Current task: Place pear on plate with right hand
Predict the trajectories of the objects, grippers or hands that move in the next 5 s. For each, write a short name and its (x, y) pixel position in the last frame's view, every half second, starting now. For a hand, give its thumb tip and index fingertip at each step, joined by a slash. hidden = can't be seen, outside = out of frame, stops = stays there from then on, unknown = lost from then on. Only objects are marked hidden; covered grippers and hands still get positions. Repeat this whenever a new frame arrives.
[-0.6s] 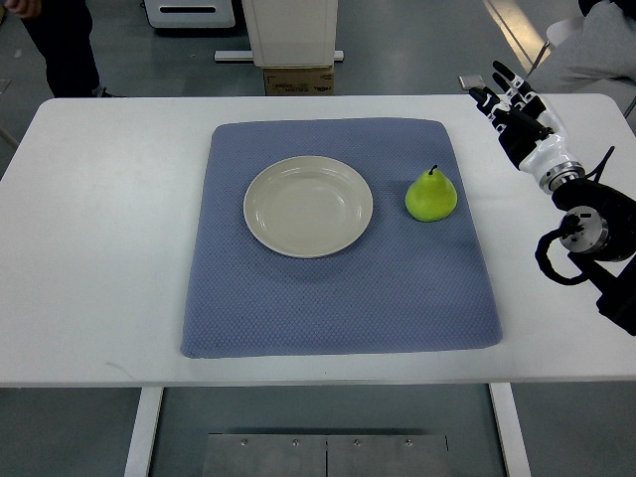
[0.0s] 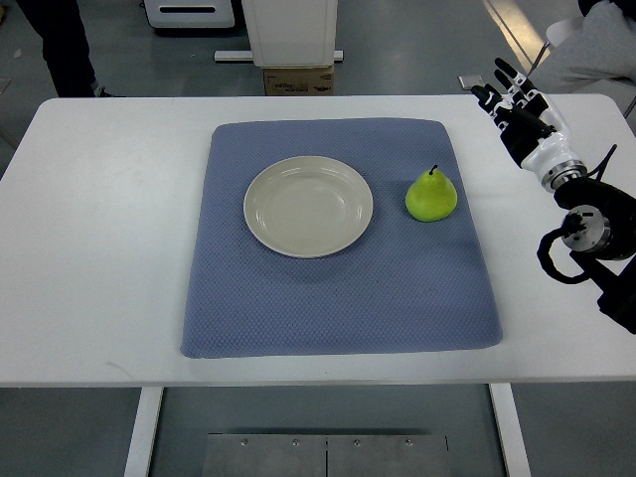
green pear: (431, 197) (431, 197) (431, 197) (431, 197) (431, 197) (431, 197) (431, 197) (431, 198) (426, 195) (439, 161) (438, 130)
right five-fingered robot hand: (472, 88)/(496, 60) (482, 89)/(509, 58) (493, 90)/(522, 55) (484, 123)/(503, 75) (459, 180)/(466, 118) (426, 214)/(429, 147) (406, 223)/(408, 160) (411, 226)/(410, 168) (410, 221)/(410, 169) (420, 187)/(424, 136) (417, 157)/(422, 105)

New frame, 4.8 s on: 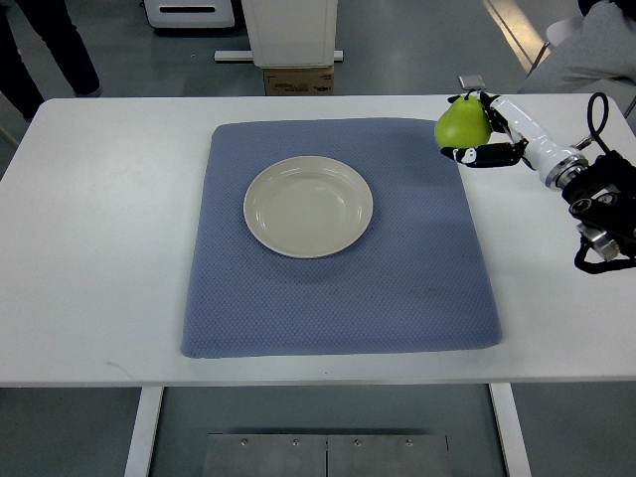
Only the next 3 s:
green pear: (463, 125) (402, 138) (341, 150) (308, 174) (326, 187) (325, 196) (325, 198)
right five-fingered robot hand: (441, 151)/(449, 99) (383, 165)/(385, 112) (324, 180)/(321, 125) (293, 202)/(287, 149) (312, 214)/(306, 163) (311, 207)/(299, 142) (352, 156)/(366, 100)

